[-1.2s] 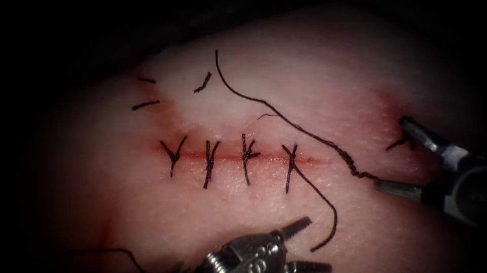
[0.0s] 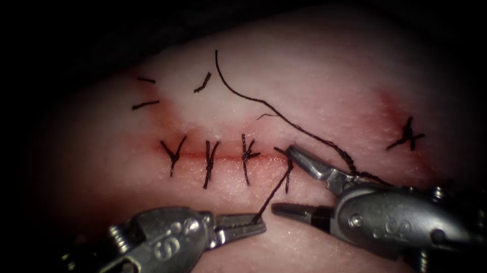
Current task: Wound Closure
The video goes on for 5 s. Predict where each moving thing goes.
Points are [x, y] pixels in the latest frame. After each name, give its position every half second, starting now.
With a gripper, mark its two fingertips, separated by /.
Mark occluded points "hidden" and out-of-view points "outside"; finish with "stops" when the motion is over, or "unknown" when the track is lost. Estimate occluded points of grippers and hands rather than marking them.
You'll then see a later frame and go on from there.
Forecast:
black suture tail: [268, 203] [270, 201] [273, 211] [268, 218] [267, 233] [250, 257] [170, 195] [131, 157] [110, 172] [79, 189] [157, 210]
short curved black thread: hidden hidden hidden hidden hidden hidden [85, 204] [93, 202] [103, 199] hidden [123, 246]
long black suture thread: hidden hidden hidden [103, 253] [103, 253] [103, 253] [104, 250] [105, 248] [105, 250] [107, 253] [129, 239]
left gripper: [260, 217]/[265, 227] [264, 220]/[269, 230] [268, 229]/[273, 240] [260, 240]/[264, 250] [246, 258]/[249, 265] [206, 227]/[208, 232] [123, 143]/[133, 199] [95, 120]/[110, 196] [103, 140]/[119, 198] outside [117, 160]/[138, 245]
right gripper: [289, 149]/[272, 208] [257, 127]/[243, 184] [246, 133]/[236, 169] [240, 142]/[232, 168] [354, 115]/[333, 175] [415, 104]/[389, 166] [402, 114]/[374, 175] [378, 132]/[352, 191] [352, 152]/[329, 209] [351, 155]/[327, 214] [342, 162]/[318, 222]

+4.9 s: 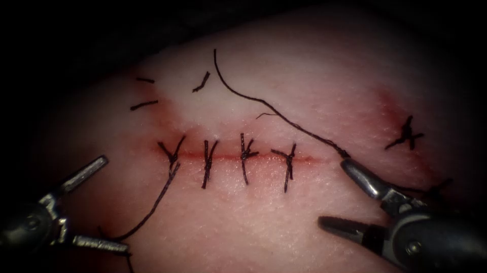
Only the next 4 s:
black suture tail: [149, 211] [190, 205] [162, 196] [134, 188] [136, 183] stops
short curved black thread: [111, 249] [169, 234] [162, 225] [164, 223] [168, 220] stops
long black suture thread: [110, 250] [205, 193] [166, 216] [138, 216] [169, 244] hidden hidden hidden hidden
left gripper: [107, 159]/[127, 249] [161, 163]/[180, 228] [123, 148]/[120, 206] [69, 131]/[64, 192] [70, 127]/[90, 218] [81, 127]/[119, 241] [175, 115]/[176, 211] [147, 106]/[142, 184] [142, 107]/[137, 184]
right gripper: [343, 162]/[319, 221] [339, 163]/[315, 222] [331, 169]/[307, 227] [324, 172]/[300, 231] [324, 172]/[300, 229] [338, 154]/[316, 212] [352, 101]/[344, 177] [352, 106]/[354, 177] [352, 104]/[355, 175]

